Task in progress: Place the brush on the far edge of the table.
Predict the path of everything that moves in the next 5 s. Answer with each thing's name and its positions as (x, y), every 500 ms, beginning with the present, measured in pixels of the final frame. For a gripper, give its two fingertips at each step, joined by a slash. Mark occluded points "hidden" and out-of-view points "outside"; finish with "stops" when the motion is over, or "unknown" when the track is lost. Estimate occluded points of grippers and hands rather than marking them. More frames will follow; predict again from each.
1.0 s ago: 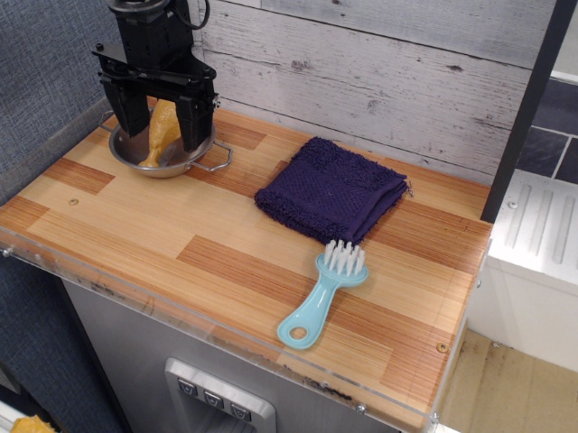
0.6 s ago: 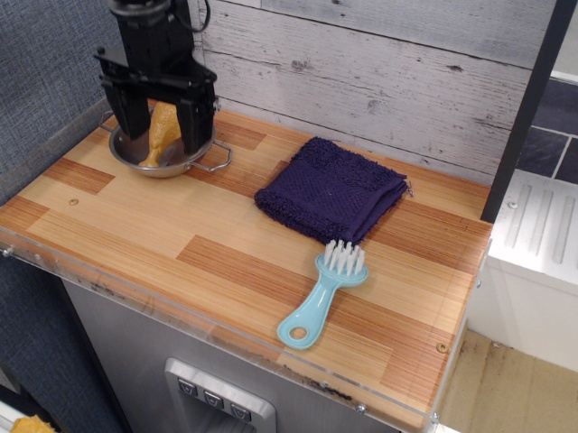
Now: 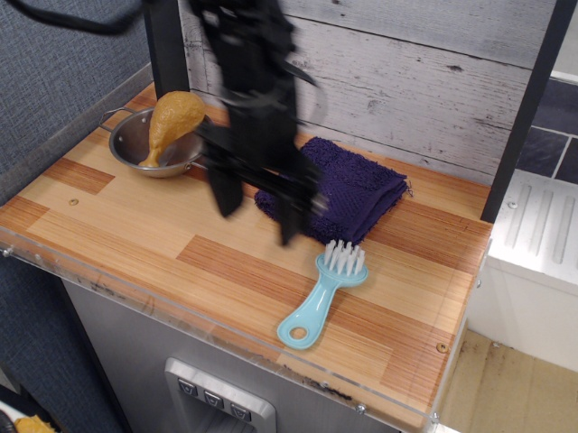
light blue brush: (323, 292) (323, 292) (323, 292) (315, 281) (260, 250) (139, 199) (55, 165) (47, 170) (53, 183) (58, 185) (65, 189)
black robot gripper: (227, 216)/(287, 245) (273, 262)/(334, 296) (279, 290)/(334, 327) (291, 289)/(319, 307) (235, 256)/(261, 272) (117, 207)/(142, 220) (34, 174)/(58, 184) (26, 178)/(49, 188) (34, 192)/(55, 203) (61, 188)/(89, 202) (107, 181)/(144, 200)

